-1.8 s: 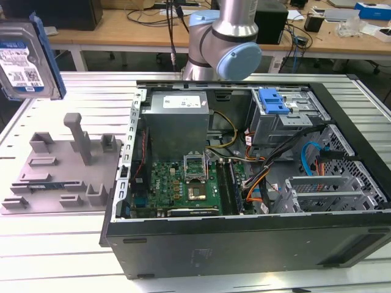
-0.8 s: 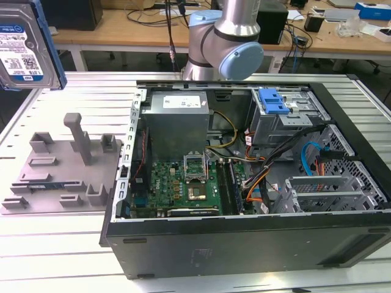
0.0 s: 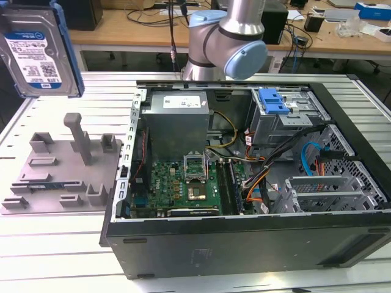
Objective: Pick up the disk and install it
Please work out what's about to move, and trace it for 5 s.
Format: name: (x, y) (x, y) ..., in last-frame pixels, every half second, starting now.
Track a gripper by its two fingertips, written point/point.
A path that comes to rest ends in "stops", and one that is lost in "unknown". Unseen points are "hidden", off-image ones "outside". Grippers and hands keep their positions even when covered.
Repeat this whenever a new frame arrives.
hard drive in blue caddy: (35, 55) (52, 60) (70, 65) (87, 70) (104, 75) (123, 80) (143, 85) (163, 89) (191, 96) (220, 103) (240, 107)
gripper: (7, 30)/outside (22, 34)/(14, 41) (40, 39)/(33, 47) (55, 43)/(49, 51) (77, 48)/(72, 57) (95, 52)/(91, 61) (119, 57)/(116, 67) (138, 61)/(136, 71) (161, 66)/(160, 77) (195, 73)/(196, 84) (217, 78)/(220, 89)

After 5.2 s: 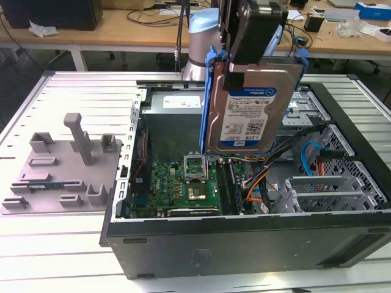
hard drive in blue caddy: (248, 108) (250, 109) (250, 109) (250, 108) (250, 108) (250, 109) (250, 109) (256, 111) (268, 114) (281, 117) (294, 120)
gripper: (223, 78)/(226, 90) (225, 79)/(229, 90) (225, 79)/(229, 90) (225, 79)/(229, 91) (225, 78)/(228, 90) (225, 79)/(228, 91) (225, 79)/(228, 91) (226, 81)/(230, 94) (237, 83)/(241, 97) (252, 87)/(257, 101) (269, 90)/(275, 104)

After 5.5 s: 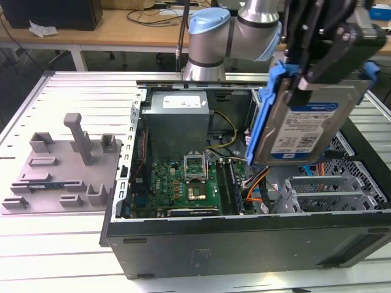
hard drive in blue caddy: (307, 123) (330, 125) (353, 127) (364, 129) (368, 130) (368, 131) (367, 132) (367, 133) (366, 134) (365, 136) (364, 138)
gripper: (286, 91)/(294, 105) (310, 92)/(319, 106) (336, 94)/(347, 109) (350, 97)/(362, 111) (350, 97)/(362, 112) (349, 98)/(362, 112) (349, 99)/(361, 113) (348, 100)/(360, 115) (347, 102)/(359, 116) (346, 104)/(358, 118) (345, 105)/(357, 120)

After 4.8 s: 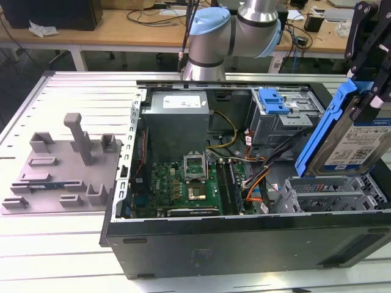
hard drive in blue caddy: (364, 137) (363, 139) (361, 141) (360, 143) (359, 145) (358, 147) (357, 148) (356, 150) (355, 152) (354, 153) (352, 156)
gripper: (346, 105)/(357, 119) (345, 106)/(357, 121) (344, 109)/(356, 124) (343, 112)/(355, 127) (343, 114)/(354, 129) (342, 116)/(353, 131) (341, 118)/(352, 133) (340, 119)/(351, 134) (339, 121)/(350, 137) (339, 123)/(349, 138) (337, 127)/(348, 142)

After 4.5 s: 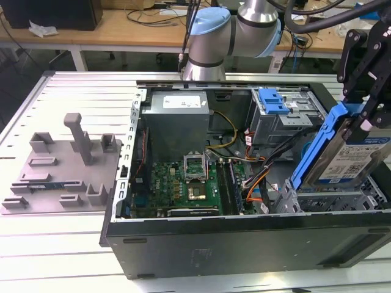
hard drive in blue caddy: (354, 153) (352, 156) (350, 158) (348, 161) (344, 166) (340, 171) (336, 176) (333, 181) (330, 183) (322, 192) (310, 204)
gripper: (339, 123)/(349, 138) (337, 127)/(348, 142) (336, 130)/(346, 145) (334, 133)/(344, 148) (332, 137)/(342, 152) (331, 141)/(340, 156) (330, 145)/(340, 160) (328, 147)/(340, 167) (328, 147)/(340, 167) (326, 143)/(343, 171) (326, 143)/(343, 171)

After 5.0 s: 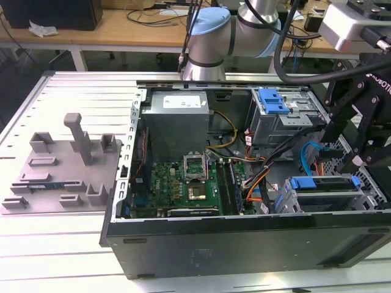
gripper: (326, 143)/(343, 171) (326, 143)/(343, 171) (326, 143)/(343, 171) (323, 139)/(341, 164) (321, 137)/(339, 160) (318, 131)/(336, 152) (315, 126)/(333, 144) (321, 128)/(341, 145) (338, 128)/(360, 144) (352, 129)/(374, 144) (349, 131)/(368, 146)

